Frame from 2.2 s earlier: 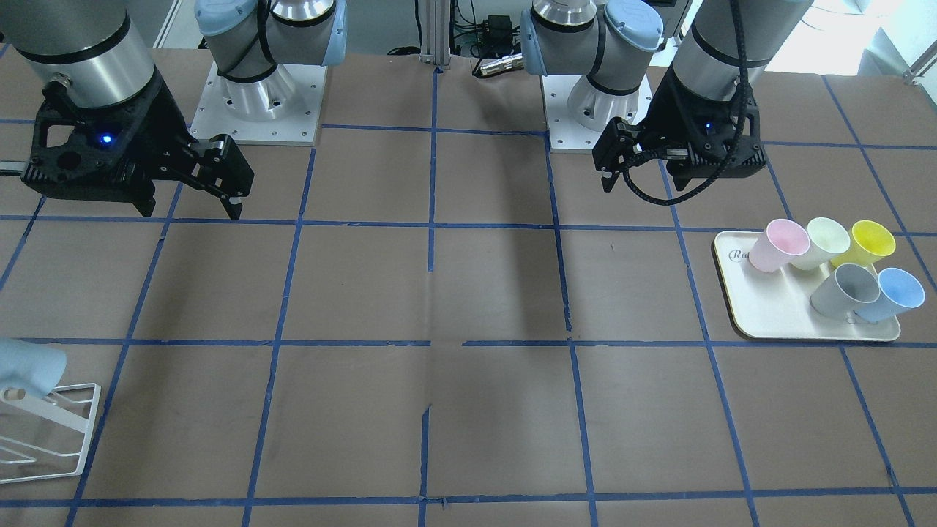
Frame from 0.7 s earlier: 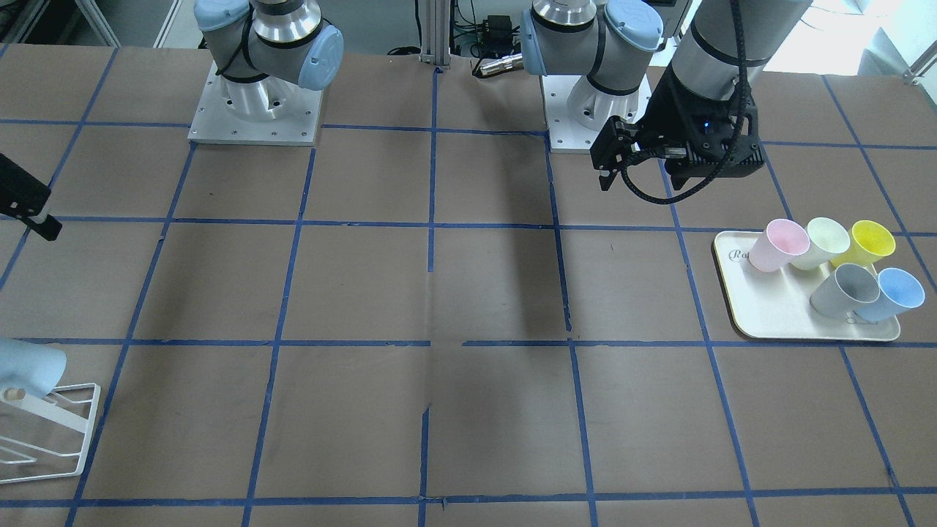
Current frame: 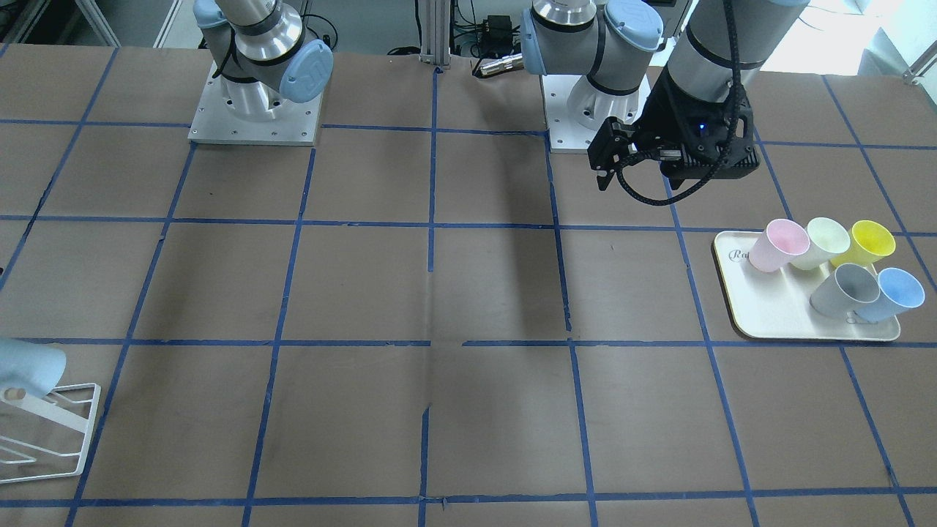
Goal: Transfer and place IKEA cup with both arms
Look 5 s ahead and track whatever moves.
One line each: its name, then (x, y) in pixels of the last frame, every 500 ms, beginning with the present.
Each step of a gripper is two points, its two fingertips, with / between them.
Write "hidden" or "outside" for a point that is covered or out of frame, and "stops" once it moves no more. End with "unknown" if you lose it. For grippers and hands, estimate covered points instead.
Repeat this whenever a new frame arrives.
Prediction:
light blue cup: (28, 365) (28, 365) (28, 365) (28, 365) (28, 365) (29, 365) (29, 366) (19, 361) (8, 355) (6, 339) (17, 308)
robot's left gripper: (668, 185)/(603, 186) (665, 186)/(600, 186) (663, 187)/(600, 187) (666, 186)/(602, 186) (667, 182)/(603, 182) (666, 184)/(603, 184) (665, 184)/(602, 184) (665, 184)/(602, 184) (666, 183)/(603, 184) (667, 186)/(603, 186) (610, 187)/(552, 176)
robot's right gripper: outside outside (7, 338)/outside (9, 338)/outside (16, 344)/outside (9, 354)/outside (14, 358)/outside (12, 360)/outside outside outside outside

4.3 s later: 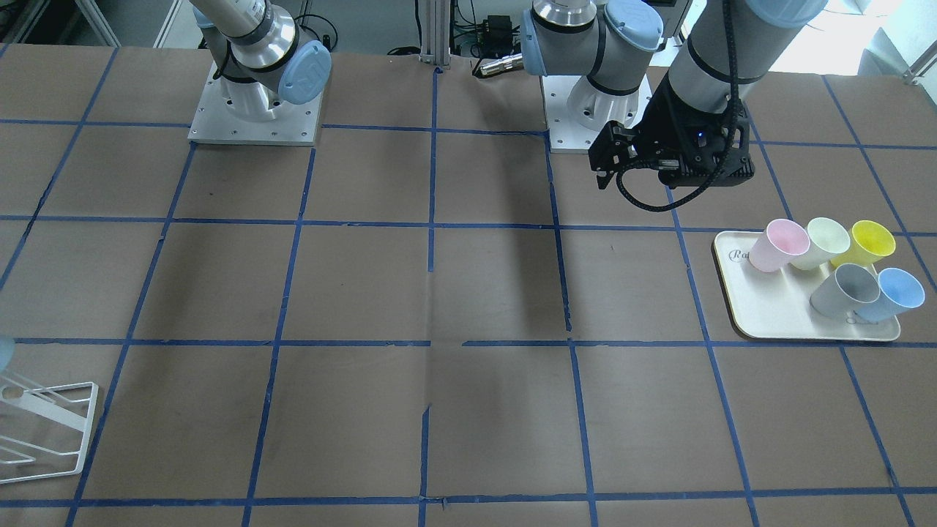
light blue cup: (1, 351) (13, 320) (31, 289) (157, 245) (283, 201) (385, 163) (422, 142) (430, 141) (438, 139) (447, 135) (455, 130)
robot's left gripper: (666, 184)/(603, 184) (646, 188)/(584, 184) (555, 178)/(504, 155) (493, 164)/(463, 130) (490, 165)/(482, 125) (492, 157)/(504, 107) (475, 152)/(488, 101) (463, 143)/(475, 91) (447, 127)/(461, 73) (436, 117)/(450, 68) (441, 114)/(455, 69)
robot's right gripper: outside outside (9, 260)/outside (225, 193)/(188, 230) (318, 161)/(292, 210) (383, 127)/(360, 175) (415, 105)/(392, 155) (427, 102)/(404, 152) (435, 102)/(411, 153) (433, 91)/(399, 160) (421, 100)/(385, 167)

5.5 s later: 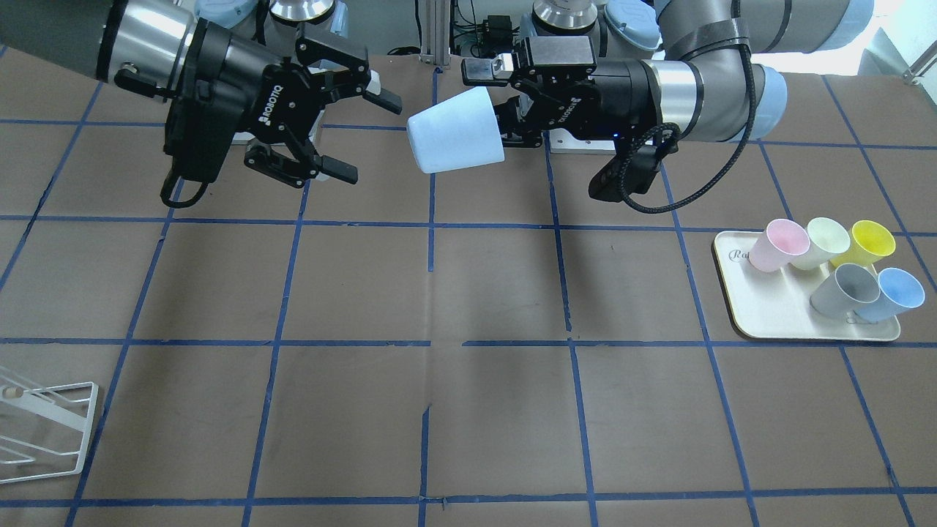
light blue cup: (455, 132) (478, 142) (506, 156) (574, 206) (644, 250) (731, 246) (761, 261) (792, 275) (803, 284) (796, 286) (789, 288)
robot's left gripper: (448, 117)/(462, 73) (480, 128)/(492, 105) (497, 136)/(498, 134) (554, 211)/(553, 210) (628, 245)/(627, 245) (708, 242)/(706, 242) (763, 259)/(761, 259) (791, 268)/(789, 268) (788, 285)/(786, 285) (778, 292)/(775, 292) (799, 284)/(755, 280)
robot's right gripper: (398, 108)/(358, 171) (305, 130)/(251, 178) (180, 139)/(95, 153) (192, 191)/(107, 193) (253, 207)/(173, 214) (249, 200)/(169, 207) (244, 199)/(165, 202) stops

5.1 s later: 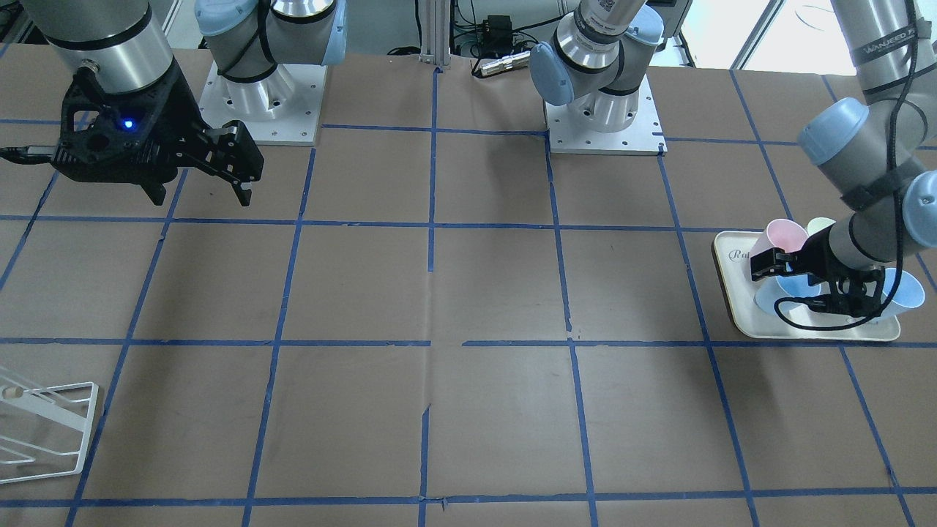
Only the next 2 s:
robot's left gripper: (806, 280)/(754, 275) (796, 256)/(742, 254) (721, 222)/(657, 214) (666, 185)/(599, 175) (663, 170)/(596, 160)

